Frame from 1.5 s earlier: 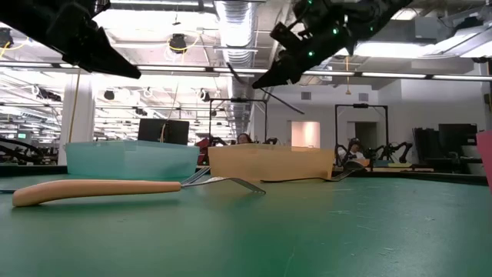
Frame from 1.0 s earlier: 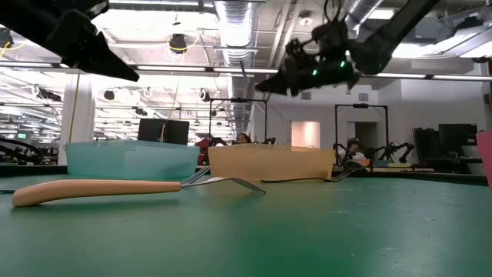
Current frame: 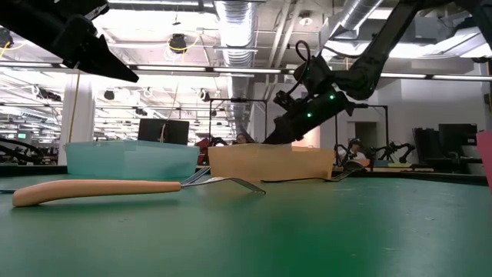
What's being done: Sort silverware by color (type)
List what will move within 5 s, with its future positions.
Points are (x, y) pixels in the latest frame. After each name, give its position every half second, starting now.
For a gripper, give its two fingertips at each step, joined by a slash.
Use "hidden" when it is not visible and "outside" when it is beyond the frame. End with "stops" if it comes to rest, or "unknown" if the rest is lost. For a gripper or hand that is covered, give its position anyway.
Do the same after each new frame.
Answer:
robot's left gripper: (137, 78)/(137, 78) (137, 77)/(137, 77) (137, 77)/(137, 77) (137, 77)/(137, 77) (137, 77)/(137, 77) (137, 77)/(137, 77) (137, 78)/(137, 78) (137, 71)/(134, 65) (145, 84)/(143, 77) stops
robot's right gripper: (260, 145)/(261, 145) (260, 155)/(260, 154) (262, 162)/(263, 160) (261, 161)/(261, 159) (243, 125)/(245, 124) (293, 116)/(289, 119) (297, 126)/(288, 131) (288, 105)/(277, 112) (214, 69)/(209, 74) (250, 90)/(236, 99) (247, 91)/(234, 99)

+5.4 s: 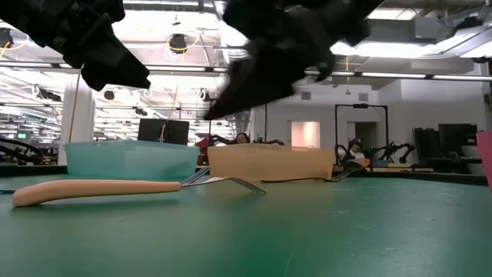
fork with peach handle: (135, 188) (135, 188) (138, 187) (152, 185) (177, 167) (264, 78) hidden hidden hidden hidden hidden
robot's left gripper: (148, 82)/(147, 73) (147, 85)/(146, 75) (147, 98)/(146, 90) (146, 100)/(145, 93) (146, 101)/(145, 93) (147, 100)/(145, 93) (150, 96)/(149, 89) (150, 96)/(149, 89) (151, 95)/(150, 88) stops
robot's right gripper: (220, 120)/(209, 123) (209, 171)/(201, 168) (213, 207)/(206, 202) (219, 214)/(216, 212) (225, 184)/(222, 184) (284, 77)/(281, 82) (400, 31)/(404, 41) outside outside outside outside

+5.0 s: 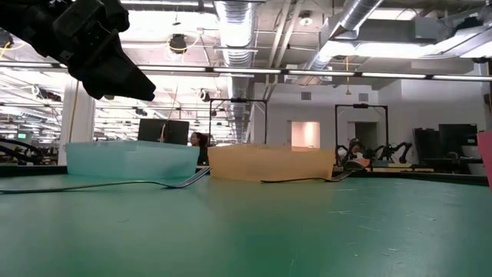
robot's left gripper: (152, 94)/(153, 87) (152, 94)/(153, 87) (151, 95)/(152, 88) (150, 96)/(149, 89) (150, 93)/(148, 84) (142, 63)/(138, 54) (130, 65)/(126, 56) (129, 68)/(126, 60) stops
robot's right gripper: outside outside outside outside (301, 9)/(299, 16) (175, 7)/(180, 17) (121, 71)/(128, 76) (113, 131)/(118, 132) (116, 161)/(120, 160) (125, 196)/(128, 192) (123, 182)/(127, 180)

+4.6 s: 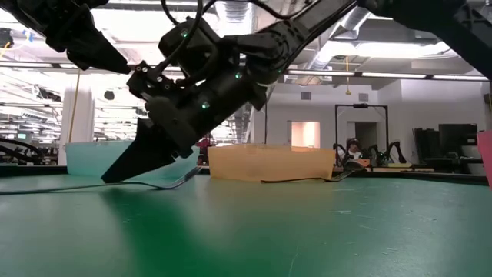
bluish metal fork: (105, 185) (107, 185) (109, 185) (113, 184) (121, 177) (128, 163) (146, 145) (177, 119) (206, 93) (202, 68) (174, 55)
robot's right gripper: (125, 207)/(129, 203) (120, 166)/(123, 166) (111, 187)/(114, 184) (122, 195)/(125, 192) (125, 196)/(126, 195) (121, 189)/(122, 188) (150, 149)/(150, 149) (208, 99)/(208, 99) (225, 96)/(225, 96) (187, 61)/(188, 61) (165, 49)/(166, 49)

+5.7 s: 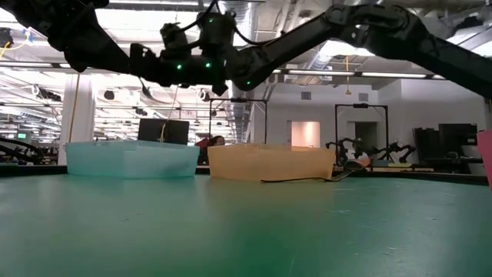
bluish metal fork: (141, 79) (142, 94) (142, 107) (141, 114) (143, 117) (145, 121) (146, 123) (146, 123) (147, 124) stops
robot's right gripper: (132, 63)/(133, 64) (137, 83)/(138, 83) (141, 102)/(142, 102) (142, 114)/(143, 114) (145, 117)/(146, 118) (145, 119)/(146, 119) (145, 120)/(146, 120) (146, 121)/(146, 121) (146, 122)/(147, 122) stops

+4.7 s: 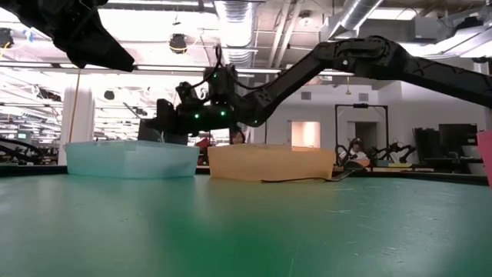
robot's left gripper: (132, 68)/(132, 62) (132, 67)/(132, 62) (132, 67)/(133, 61) (132, 67)/(133, 61) (132, 67)/(133, 61) (132, 67)/(132, 61) (132, 67)/(133, 61) (133, 65)/(134, 59) (135, 62)/(136, 56) (135, 62)/(136, 56) (139, 55)/(138, 47)
robot's right gripper: (147, 123)/(148, 123) (147, 126)/(149, 126) (150, 127)/(152, 128) (148, 125)/(153, 128) (146, 117)/(151, 120) (146, 95)/(150, 99) (175, 74)/(179, 76) (220, 30)/(223, 32) (299, 25)/(299, 28) (348, 20)/(348, 24) (351, 73)/(351, 76)

